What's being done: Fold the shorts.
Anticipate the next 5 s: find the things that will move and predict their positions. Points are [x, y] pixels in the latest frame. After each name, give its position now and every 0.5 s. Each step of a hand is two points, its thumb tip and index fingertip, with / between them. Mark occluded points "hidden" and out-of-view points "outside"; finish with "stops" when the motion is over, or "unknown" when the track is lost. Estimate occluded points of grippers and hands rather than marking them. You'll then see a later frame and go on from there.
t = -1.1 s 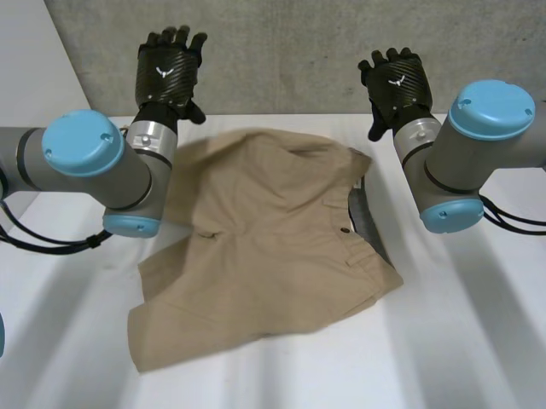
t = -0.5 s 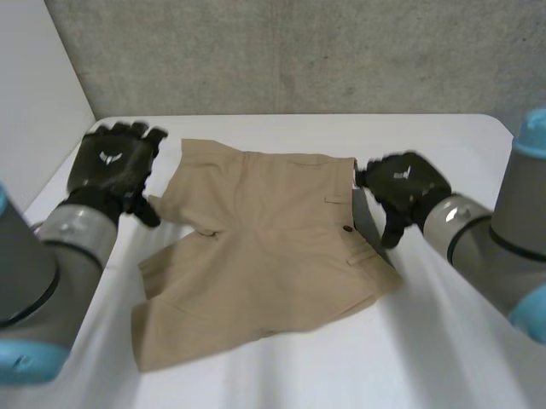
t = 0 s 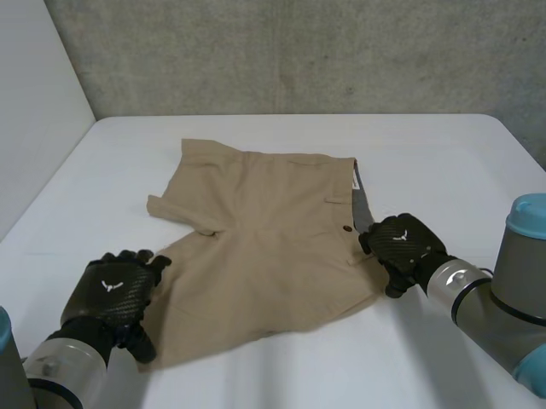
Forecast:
khaki shorts: [258, 250] [260, 246] [262, 243] [264, 239] [273, 235] [281, 230] [287, 229] [289, 229] [288, 228] [287, 224] [299, 222]
left robot hand: [148, 358]/[167, 261] [148, 343]/[164, 265] [149, 328]/[162, 269] [149, 314]/[159, 273] [172, 255]/[183, 221] [196, 197]/[207, 168] [202, 172]/[215, 121] [193, 203]/[209, 129] [184, 248]/[201, 162] stops
right robot hand: [392, 293]/[365, 248] [393, 286]/[371, 249] [394, 279]/[376, 249] [396, 272]/[381, 250] [397, 239]/[385, 217] [399, 206]/[388, 184] [399, 181]/[389, 133] [400, 220]/[388, 166] [401, 277]/[387, 240] [401, 250]/[391, 221] [424, 228]/[418, 204]

